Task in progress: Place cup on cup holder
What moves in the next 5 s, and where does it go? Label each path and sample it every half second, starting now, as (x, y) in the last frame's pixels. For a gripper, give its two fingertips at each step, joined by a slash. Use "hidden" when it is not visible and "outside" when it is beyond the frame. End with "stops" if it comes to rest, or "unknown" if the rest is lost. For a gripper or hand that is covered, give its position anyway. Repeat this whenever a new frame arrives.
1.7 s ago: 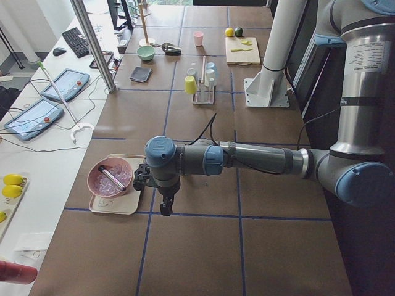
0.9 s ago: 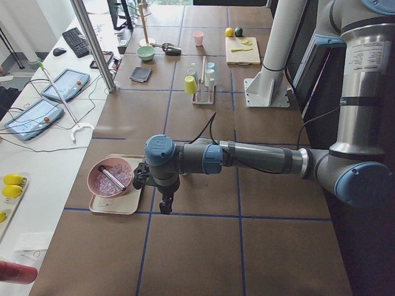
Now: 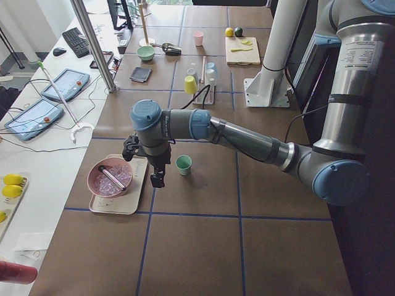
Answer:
robot's left gripper: (163, 187)/(169, 166) (162, 170)/(168, 151) (166, 156)/(172, 140) (171, 157)/(177, 142) (170, 160)/(177, 145) (167, 161)/(172, 147) (171, 166)/(177, 151) (177, 170)/(182, 156) (180, 174)/(185, 161) (184, 176)/(188, 162) (187, 176)/(191, 162)
robot's right gripper: (193, 1)/outside (183, 4)/outside (179, 10)/(181, 5) (179, 20)/(181, 15) (184, 27)/(186, 21) (188, 32)/(189, 26) (190, 35)/(192, 29) (193, 38)/(194, 32) (195, 41)/(197, 35) (197, 42)/(198, 37) (200, 43)/(200, 38)

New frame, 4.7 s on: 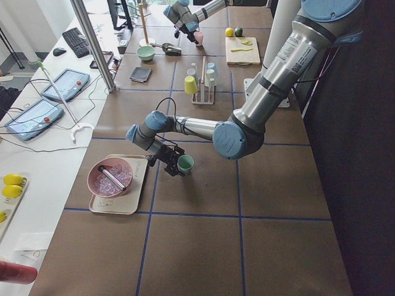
green cup: (185, 164) (185, 163) (184, 161) (182, 158) (173, 141) (167, 128) (165, 120) hidden hidden hidden hidden
pink cup: (199, 38) (198, 37) (198, 36) (197, 35) (191, 28) (185, 25) (179, 28) (175, 29) (170, 30) (166, 30) (163, 29)
robot's left gripper: (186, 176)/(190, 162) (188, 176)/(192, 162) (191, 175)/(194, 164) (184, 169)/(187, 158) (171, 151)/(176, 140) (161, 136)/(169, 127) (158, 123)/(168, 116) (158, 106)/(168, 100) (169, 85)/(180, 81) (176, 73)/(189, 71) (186, 66)/(198, 64)
robot's right gripper: (198, 43)/(199, 37) (200, 44)/(201, 38) (201, 44)/(201, 39) (197, 41)/(197, 37) (190, 35)/(190, 31) (184, 31)/(183, 27) (177, 36)/(176, 33) (172, 39)/(169, 36) (169, 38)/(165, 35) (166, 36)/(160, 34) (162, 33)/(155, 31)

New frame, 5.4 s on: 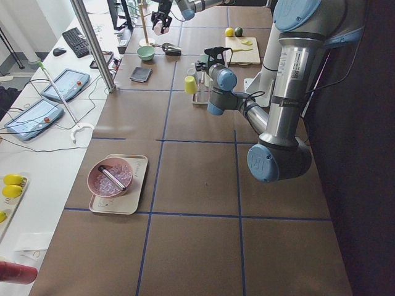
green cup: (203, 61) (210, 63) (215, 65) (212, 67) (210, 68) (209, 69) (208, 70) (207, 71) (209, 77) (210, 83) (211, 87)
pink cup: (160, 28) (165, 32) (169, 36) (174, 45) (182, 54) (190, 59) (194, 59) (197, 61) (197, 62) stops
robot's left gripper: (199, 62)/(211, 61) (211, 65)/(222, 62) (208, 68)/(218, 64) (205, 69)/(215, 65) (205, 71)/(214, 67) (202, 71)/(212, 67) (201, 72)/(211, 68) (201, 72)/(211, 68) (202, 74)/(211, 70) (201, 75)/(214, 70) (201, 72)/(214, 67)
robot's right gripper: (161, 33)/(153, 30) (164, 36)/(156, 34) (169, 34)/(161, 34) (174, 42)/(165, 42) (182, 52)/(172, 51) (193, 60)/(183, 59) (197, 58)/(187, 57) (200, 60)/(190, 60) (201, 60)/(191, 60) (201, 58)/(187, 57) (196, 53)/(182, 53)

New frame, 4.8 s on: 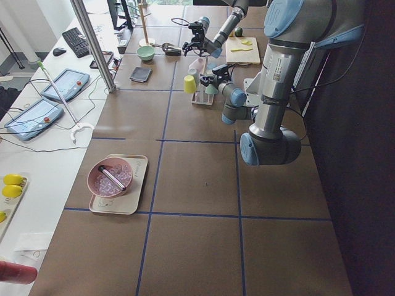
robot's left gripper: (201, 75)/(214, 69) (196, 67)/(210, 61) (180, 65)/(193, 60) (157, 79)/(171, 72) (160, 97)/(171, 89) (167, 118)/(177, 109) (164, 155)/(169, 140) (164, 195)/(167, 175) (165, 213)/(168, 191) (171, 226)/(175, 202) (172, 229)/(175, 205)
robot's right gripper: (199, 55)/(185, 55) (187, 48)/(174, 49) (173, 46)/(161, 45) (166, 45)/(158, 43) (166, 44)/(161, 40) (168, 38)/(164, 33) (172, 23)/(168, 18) (177, 10)/(175, 4) (186, 1)/outside outside outside

